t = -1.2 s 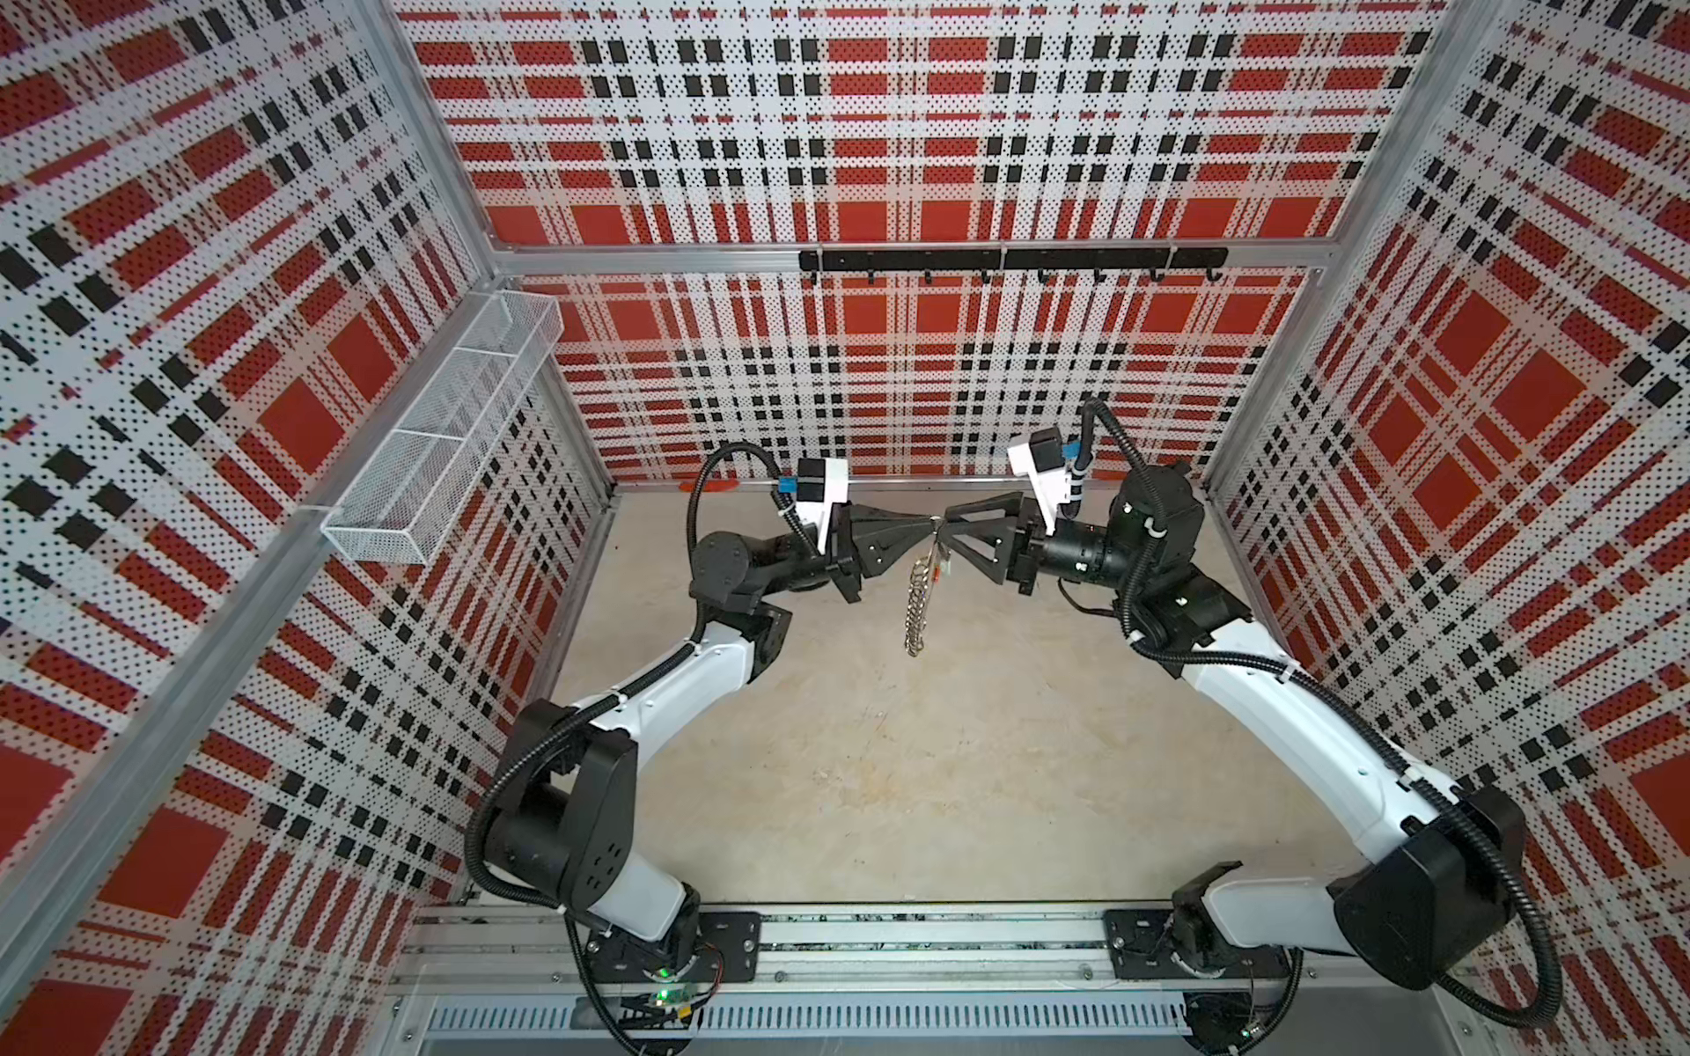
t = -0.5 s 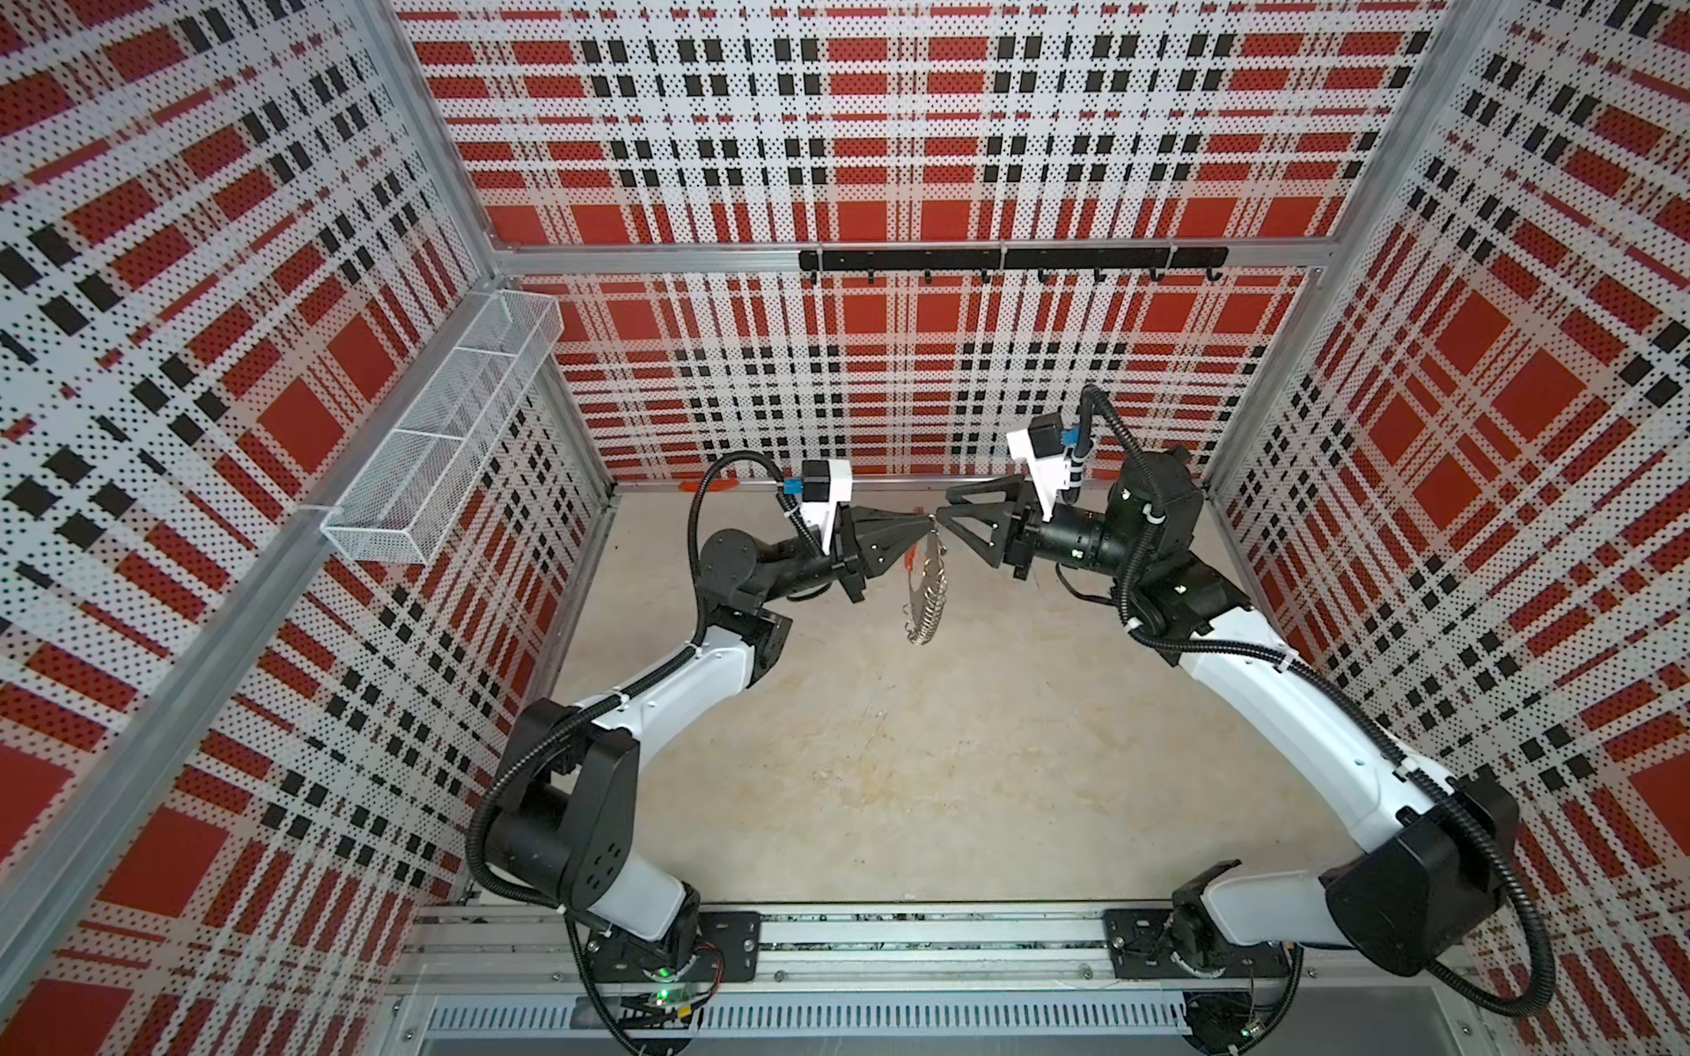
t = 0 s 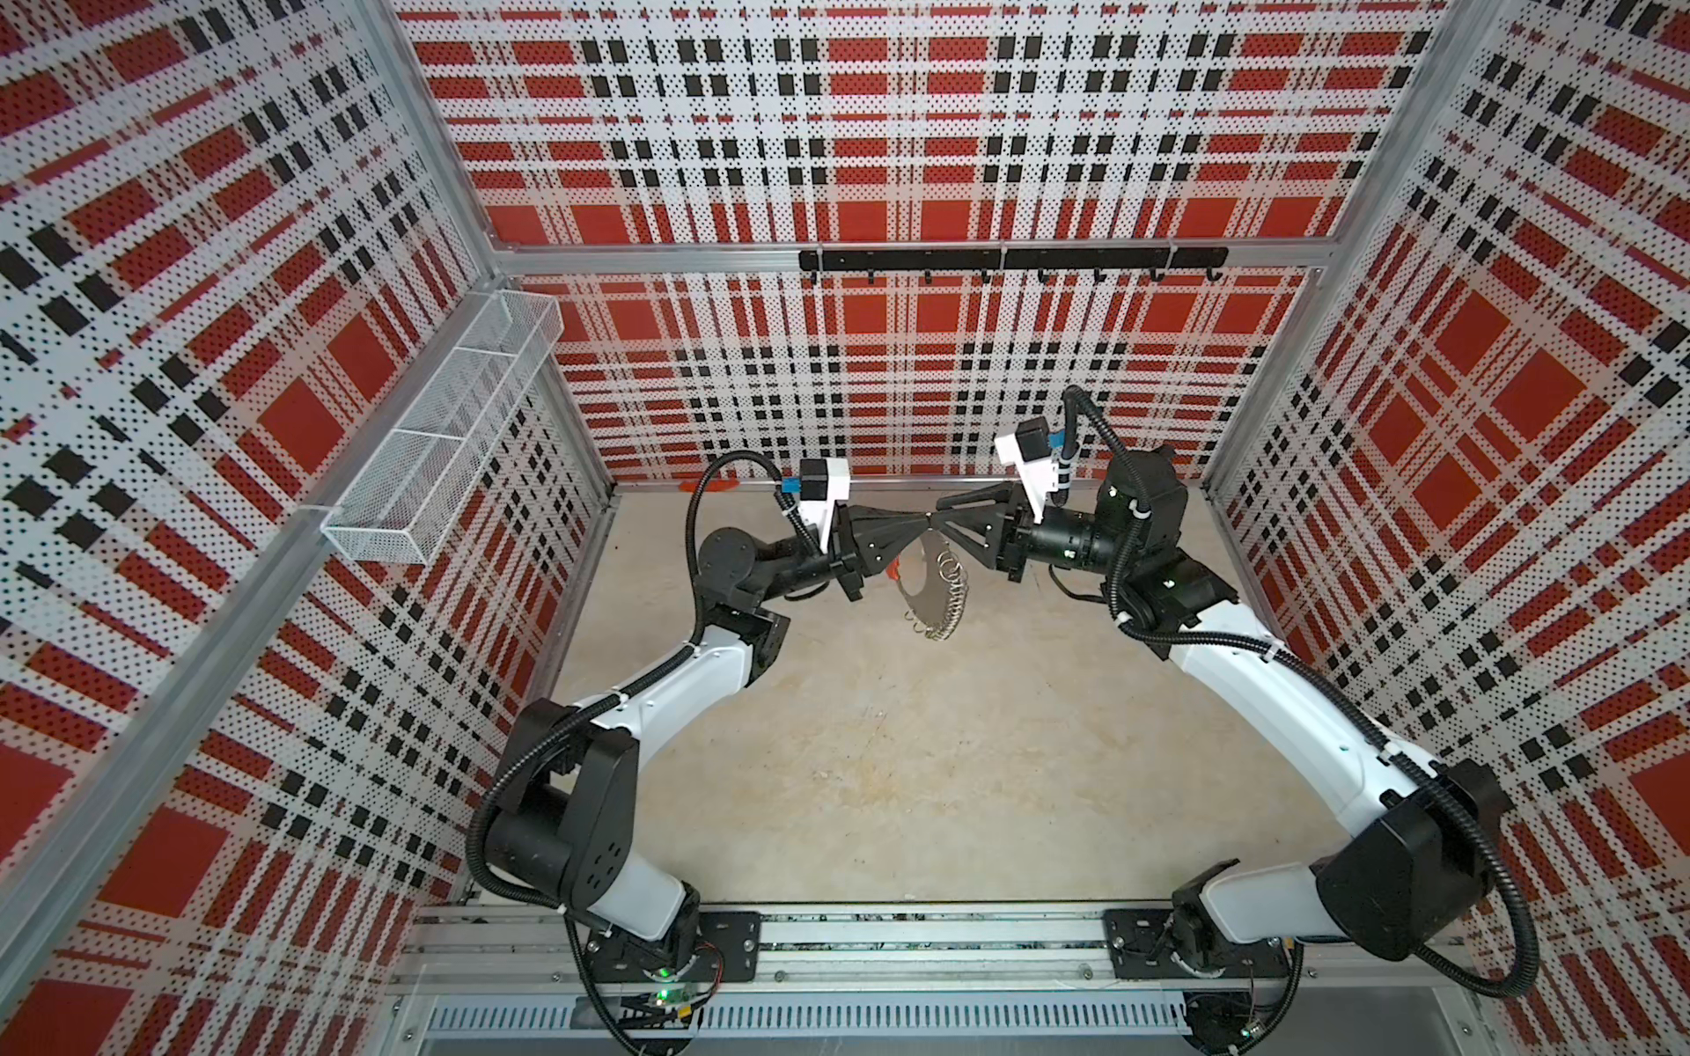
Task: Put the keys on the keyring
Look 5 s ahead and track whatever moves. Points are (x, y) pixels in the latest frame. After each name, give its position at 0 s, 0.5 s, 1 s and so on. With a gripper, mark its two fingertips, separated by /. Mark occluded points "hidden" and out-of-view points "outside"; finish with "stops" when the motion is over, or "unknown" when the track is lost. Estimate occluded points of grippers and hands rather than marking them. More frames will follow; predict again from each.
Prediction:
metal keyring with red handle: (927, 578) (927, 565) (916, 568) (914, 565) (890, 591) (890, 629) (907, 635) stops
robot's left gripper: (926, 519)/(926, 520) (924, 518)/(924, 519) (923, 516)/(924, 517) (907, 490)/(916, 507) (814, 525)/(837, 534) (813, 570)/(838, 578) (809, 577)/(840, 587) (795, 581)/(858, 602) (785, 591)/(849, 607) (714, 602)/(786, 604) (636, 653)/(707, 636)
robot's right gripper: (931, 520)/(937, 507) (926, 527)/(930, 516) (928, 520)/(929, 518) (931, 521)/(931, 520) (911, 548)/(912, 547) (927, 584)/(928, 584) (995, 580)/(1015, 594) (1122, 578)/(1169, 592) (1131, 618)/(1182, 627) (1115, 618)/(1184, 627) (1112, 614)/(1181, 622)

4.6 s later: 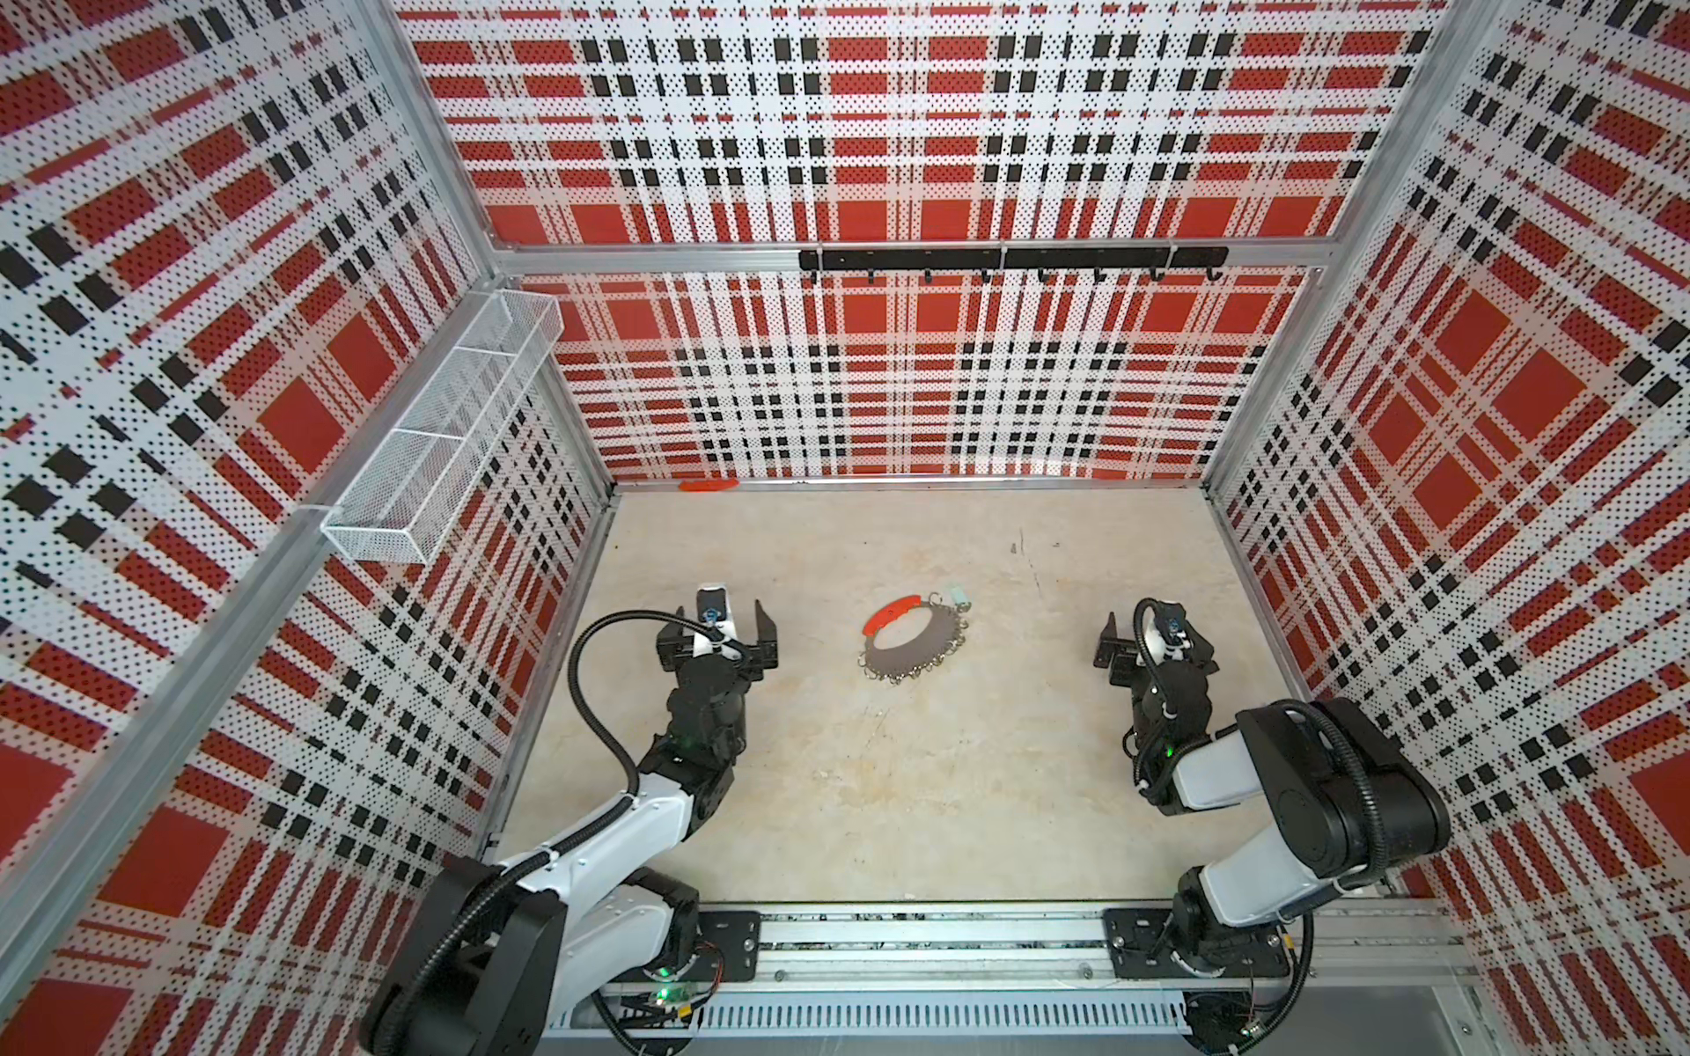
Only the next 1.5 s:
robot's left gripper: (684, 611)/(756, 606) (641, 646)/(710, 630) (639, 630)/(707, 613) (638, 626)/(706, 608)

